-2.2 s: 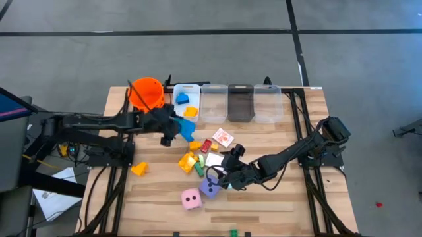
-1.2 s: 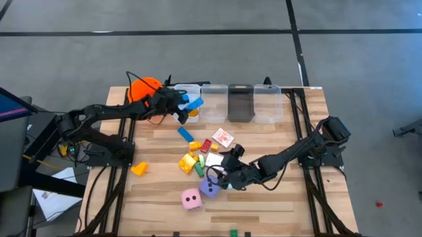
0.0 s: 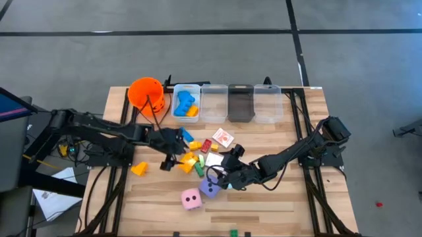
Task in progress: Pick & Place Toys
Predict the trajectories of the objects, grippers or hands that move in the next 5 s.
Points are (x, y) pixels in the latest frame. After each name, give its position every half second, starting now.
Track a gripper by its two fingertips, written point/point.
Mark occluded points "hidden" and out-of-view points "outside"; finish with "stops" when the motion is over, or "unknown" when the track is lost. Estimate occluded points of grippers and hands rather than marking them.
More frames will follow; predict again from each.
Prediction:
yellow toy block: (185, 165) (185, 165) (185, 169) (185, 169) (185, 150) (183, 114) (179, 97) (177, 101) stops
robot's left gripper: (188, 149)/(183, 164) (184, 158)/(178, 171) (183, 166)/(178, 176) (182, 168)/(180, 173) (185, 156)/(183, 161) (183, 102)/(186, 106) (182, 94)/(185, 98) (181, 100)/(185, 107) (194, 128)/(194, 139) (199, 148)/(197, 159) (204, 133)/(205, 144)
robot's right gripper: (212, 167)/(219, 153) (212, 167)/(219, 153) (212, 167)/(219, 153) (212, 167)/(219, 153) (212, 167)/(219, 153) (212, 167)/(219, 153) (212, 167)/(219, 153) (212, 167)/(219, 153) (229, 170)/(235, 154) (240, 176)/(245, 160) (226, 185)/(225, 170)

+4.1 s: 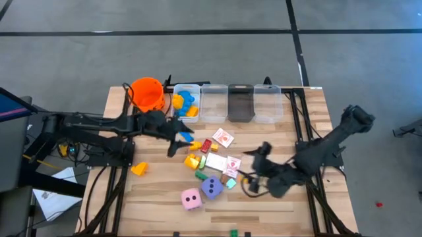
robot's left gripper: (194, 135)/(194, 146) (202, 144)/(201, 155) (204, 132)/(205, 143) (203, 145)/(204, 153) (204, 152)/(204, 154) (202, 174)/(202, 174) (214, 195)/(214, 195) (208, 202)/(208, 202) (204, 190)/(204, 190) (203, 181)/(203, 181) (202, 181)/(202, 181)
robot's right gripper: (239, 169)/(245, 152) (236, 177)/(241, 162) (225, 189)/(222, 174) (222, 185)/(219, 169) (217, 179)/(216, 165) (221, 188)/(221, 173) (222, 188)/(223, 172) (224, 186)/(225, 171) (223, 186)/(224, 171) (225, 189)/(225, 174) (224, 190)/(224, 175)

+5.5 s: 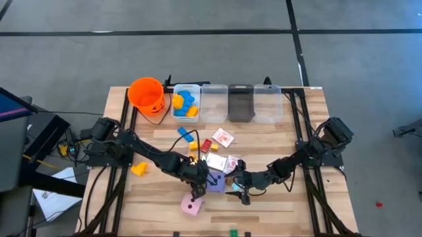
robot's left gripper: (202, 182)/(202, 182) (201, 184)/(201, 184) (200, 185)/(200, 185) (201, 185)/(201, 185) (204, 184)/(204, 184) (207, 185)/(207, 185) (208, 182)/(208, 182) (209, 180)/(209, 180) (210, 178)/(210, 178) (208, 182)/(208, 182) (207, 183)/(207, 183)

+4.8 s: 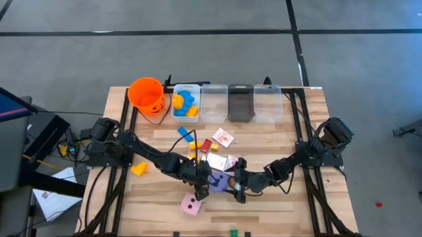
purple foam die: (218, 182) (220, 182) (220, 182) (219, 184) (219, 186) (220, 183) (225, 162) (233, 117) (238, 92) (241, 93) (243, 97)
robot's left gripper: (207, 183)/(207, 183) (210, 184)/(210, 184) (210, 183)/(210, 183) (209, 184)/(209, 184) (209, 183)/(209, 183) (200, 180)/(200, 180) (188, 164)/(188, 164) (174, 119)/(174, 119) (170, 115)/(170, 115) (173, 117)/(173, 117) (174, 118)/(174, 118)
robot's right gripper: (222, 190)/(224, 171) (223, 190)/(224, 171) (219, 192)/(221, 174) (217, 194)/(217, 177) (217, 196)/(217, 178) (216, 195)/(217, 176) (220, 170)/(227, 151) (229, 120)/(241, 104) (235, 100)/(247, 88) (240, 101)/(249, 88) (242, 106)/(249, 91)

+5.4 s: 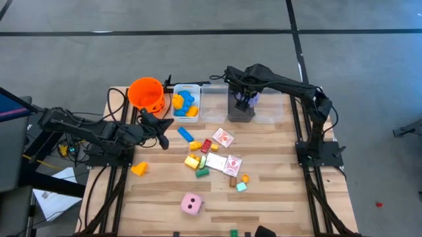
purple foam die: (248, 97) (245, 97) (240, 99) (244, 101) (237, 102) (239, 101) (239, 104) (240, 107) stops
robot's left gripper: (174, 119)/(174, 119) (174, 119)/(174, 119) (174, 120)/(174, 120) (175, 120)/(175, 120) (175, 121)/(175, 121) (176, 123)/(176, 123) (176, 124)/(176, 124) (176, 124)/(176, 124) (178, 126)/(178, 126) (194, 137)/(194, 137) (203, 131)/(203, 131)
robot's right gripper: (243, 103)/(251, 88) (244, 103)/(250, 88) (239, 101)/(246, 86) (242, 107)/(246, 91) (233, 105)/(240, 90) (234, 104)/(243, 92) (234, 104)/(243, 92) (220, 123)/(227, 107) (241, 156)/(246, 138) (242, 181)/(242, 163) (230, 191)/(232, 176)

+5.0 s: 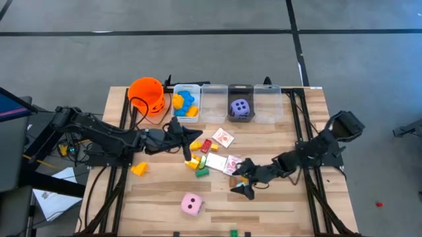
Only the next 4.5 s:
brown wooden cylinder: (233, 182) (212, 193) (208, 211) (206, 228) (205, 232) stops
small yellow toy: (245, 178) hidden (257, 155) stops
robot's left gripper: (203, 131)/(203, 131) (203, 135)/(203, 135) (201, 148)/(201, 148) (203, 137)/(203, 137) stops
robot's right gripper: (230, 191)/(232, 176) (241, 189)/(245, 173) (238, 196)/(240, 179) (243, 200)/(247, 183) (244, 198)/(246, 180) (241, 194)/(244, 176) stops

